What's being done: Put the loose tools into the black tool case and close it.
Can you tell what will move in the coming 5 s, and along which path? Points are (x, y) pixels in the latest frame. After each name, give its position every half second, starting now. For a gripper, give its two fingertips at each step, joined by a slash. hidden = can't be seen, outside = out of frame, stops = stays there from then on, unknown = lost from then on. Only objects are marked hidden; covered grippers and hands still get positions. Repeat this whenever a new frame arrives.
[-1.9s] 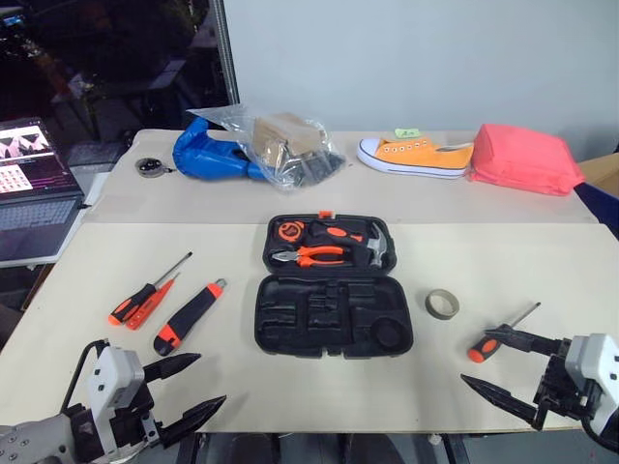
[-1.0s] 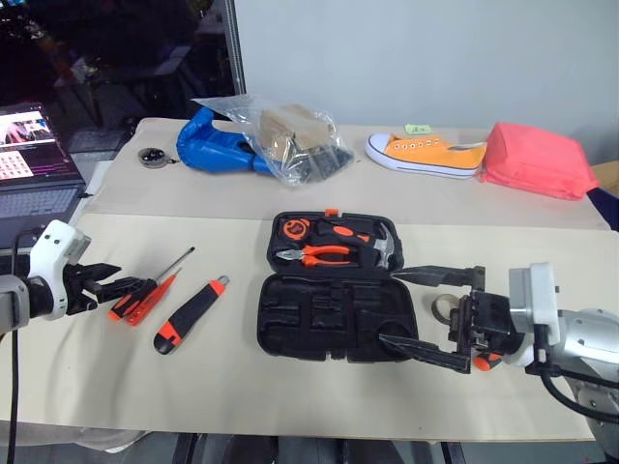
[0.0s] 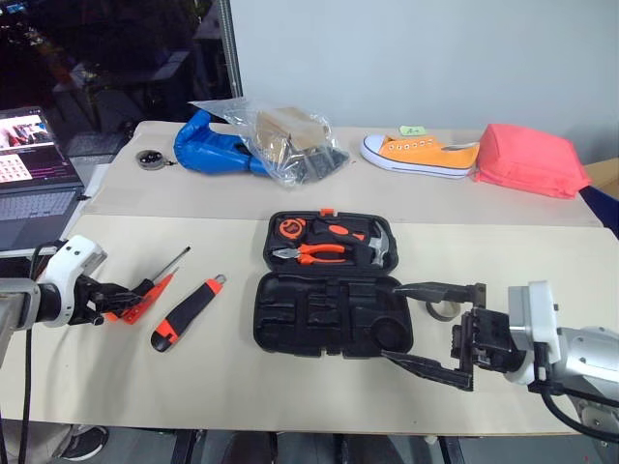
black and orange screwdriver: (141, 289) (148, 283) (255, 254) (305, 277) (313, 283) (313, 282) stops
orange voltage tester pen: (148, 299) (154, 296) (157, 298) hidden hidden hidden (161, 301) stops
left gripper: (130, 291)/(143, 299) (131, 293)/(140, 302) (226, 262)/(232, 278) (281, 273)/(282, 287) (295, 277)/(294, 289) (302, 276)/(302, 287) (312, 276)/(314, 283) (308, 268)/(314, 275) (288, 244)/(301, 258) (261, 258)/(289, 285) (285, 282)/(305, 329)
right gripper: (392, 290)/(381, 352) (392, 290)/(381, 352) (412, 286)/(395, 343) (449, 290)/(430, 343) (464, 279)/(445, 333) (460, 274)/(441, 327) (452, 272)/(435, 326) (448, 271)/(431, 324) (442, 267)/(427, 317) (446, 264)/(429, 312) (505, 294)/(477, 315)

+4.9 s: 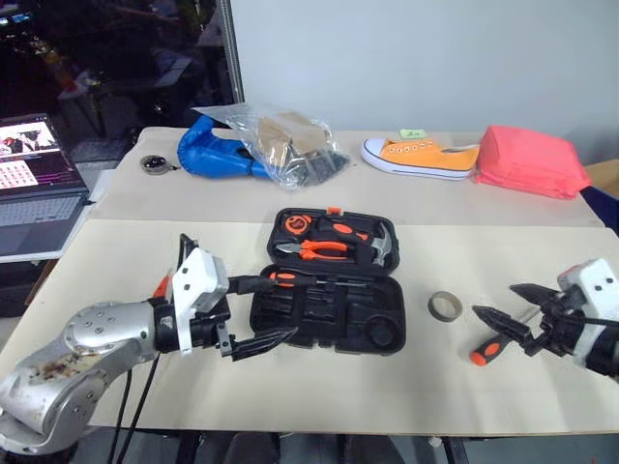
black and orange screwdriver: (309, 281) (309, 280) (297, 281) (292, 281) (302, 280) stops
black and orange screwdriver: (499, 342) (499, 341) (478, 289) (431, 255) (351, 285) (349, 293) stops
orange voltage tester pen: (158, 299) hidden hidden (140, 303) (148, 298) (148, 298) (146, 299) (148, 300) (146, 302) (145, 304) (164, 286)
black and orange utility knife: (192, 311) (188, 315) (179, 320) (175, 321) (184, 315) stops
roll of tape: (445, 306) (444, 305) (434, 301) (430, 299) (441, 304) (441, 304) (439, 303) (438, 303) (435, 303) hidden (438, 305)
black tool case: (330, 281) (330, 281) (320, 280) (315, 279) (324, 279) stops
left gripper: (278, 282)/(299, 329) (315, 279)/(328, 331) (300, 274)/(315, 324) (267, 274)/(284, 321) (210, 288)/(229, 333) (213, 290)/(231, 340) (216, 291)/(232, 344) (202, 286)/(222, 331) (165, 280)/(197, 309) (136, 293)/(172, 306) (153, 291)/(172, 297)
right gripper: (510, 287)/(472, 307) (486, 320)/(497, 347) (466, 274)/(470, 293) (426, 247)/(424, 260) (357, 279)/(355, 293) (350, 286)/(348, 300) (341, 273)/(343, 290) (332, 258)/(330, 269) (329, 245)/(326, 257) (345, 252)/(338, 290) (359, 268)/(353, 326)

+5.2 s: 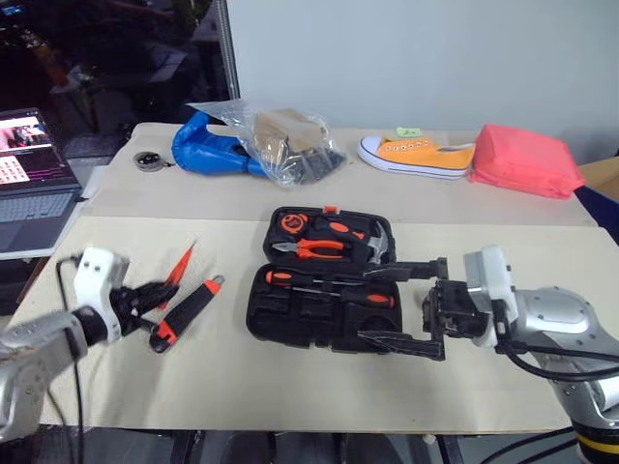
orange voltage tester pen: (177, 274) (289, 286) (305, 303) (296, 304) stops
black and orange utility knife: (186, 314) (187, 315) (192, 313) (191, 313) (195, 311) (193, 313) (196, 314) (192, 314) (198, 315) (246, 274) (311, 327)
left gripper: (171, 283)/(179, 288) (275, 281)/(279, 292) (293, 295)/(294, 307) (287, 291)/(288, 312) (297, 289)/(298, 296) (300, 293)/(302, 298) (296, 301)/(298, 306) (198, 288)/(222, 302) (182, 309)/(205, 324) (222, 276)/(237, 298) (290, 315)/(290, 340)
right gripper: (362, 274)/(357, 334) (427, 292)/(413, 349) (441, 301)/(424, 358) (439, 294)/(421, 351) (428, 287)/(412, 343) (425, 288)/(408, 345) (424, 289)/(407, 345) (412, 287)/(399, 344) (406, 287)/(395, 345) (416, 291)/(404, 349) (443, 311)/(433, 375)

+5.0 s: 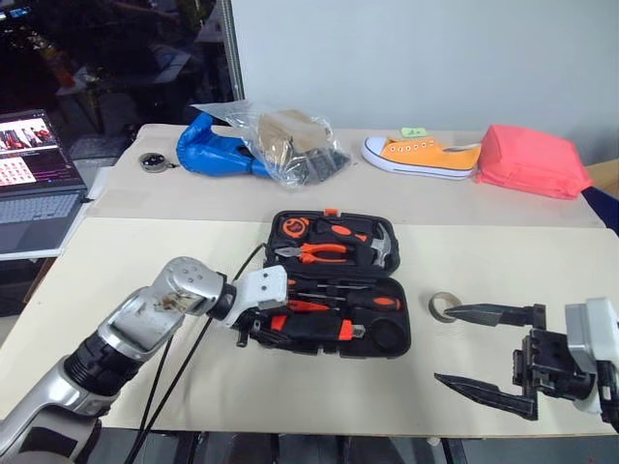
left gripper: (290, 315)/(290, 340) (296, 317)/(296, 341) (301, 282)/(305, 309) (304, 313)/(306, 323) (305, 327)/(306, 332) (306, 333)/(307, 339) (307, 339)/(308, 345) (313, 328)/(314, 334) (296, 332)/(297, 338) (297, 327)/(298, 333) (296, 314)/(297, 323)
right gripper: (443, 311)/(433, 375) (441, 310)/(432, 375) (434, 308)/(427, 371) (430, 307)/(424, 369) (430, 308)/(423, 372) (428, 309)/(420, 372) (426, 310)/(418, 373) (424, 317)/(418, 381) stops

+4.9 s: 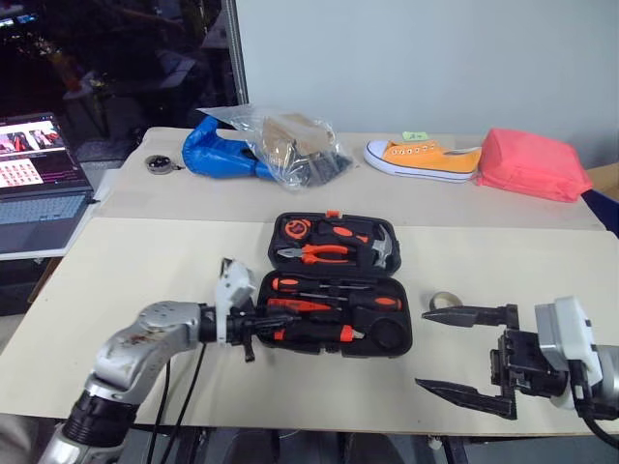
left gripper: (300, 314)/(301, 320) (280, 311)/(281, 334) (274, 310)/(274, 339) (274, 315)/(274, 346) (275, 317)/(275, 346) (277, 316)/(277, 340) (284, 313)/(285, 329) (292, 310)/(293, 318) (304, 301)/(304, 307) (327, 322)/(328, 328) (344, 315)/(344, 321)
right gripper: (421, 315)/(414, 380) (417, 314)/(410, 378) (416, 316)/(408, 378) (414, 319)/(405, 381) (413, 319)/(402, 380) (412, 317)/(402, 378) (412, 315)/(401, 376) (411, 314)/(401, 374) (411, 313)/(400, 373) (416, 312)/(405, 372) (421, 315)/(409, 375)

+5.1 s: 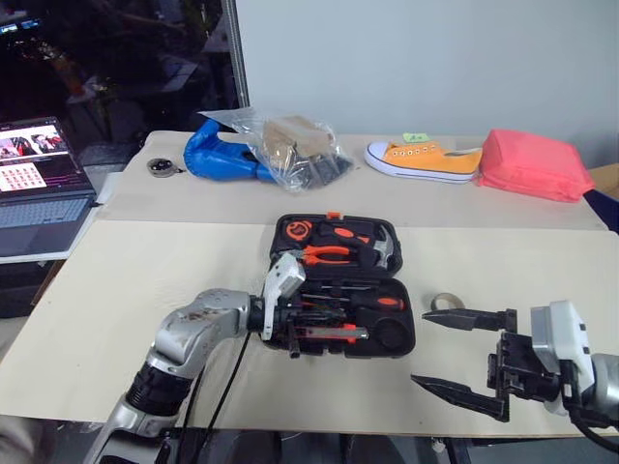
roll of tape: (448, 308) (445, 307) (447, 308) (453, 310) (457, 311) (458, 309) (409, 327) (403, 334) (396, 339) (392, 340) (388, 334)
left gripper: (346, 312)/(346, 318) (335, 319)/(336, 325) (333, 310)/(336, 322) (334, 291)/(339, 314) (332, 276)/(339, 327) (330, 281)/(339, 329) (295, 301)/(305, 352) (286, 320)/(292, 374) (251, 255)/(271, 281) (282, 233)/(284, 241) (278, 233)/(280, 241)
right gripper: (422, 316)/(410, 376) (422, 315)/(410, 374) (436, 310)/(421, 362) (461, 302)/(439, 339) (458, 299)/(447, 318) (462, 304)/(452, 316) (410, 331)/(403, 343) (406, 334)/(398, 352) (383, 282)/(356, 302) (395, 247)/(393, 255) (394, 240)/(392, 248)

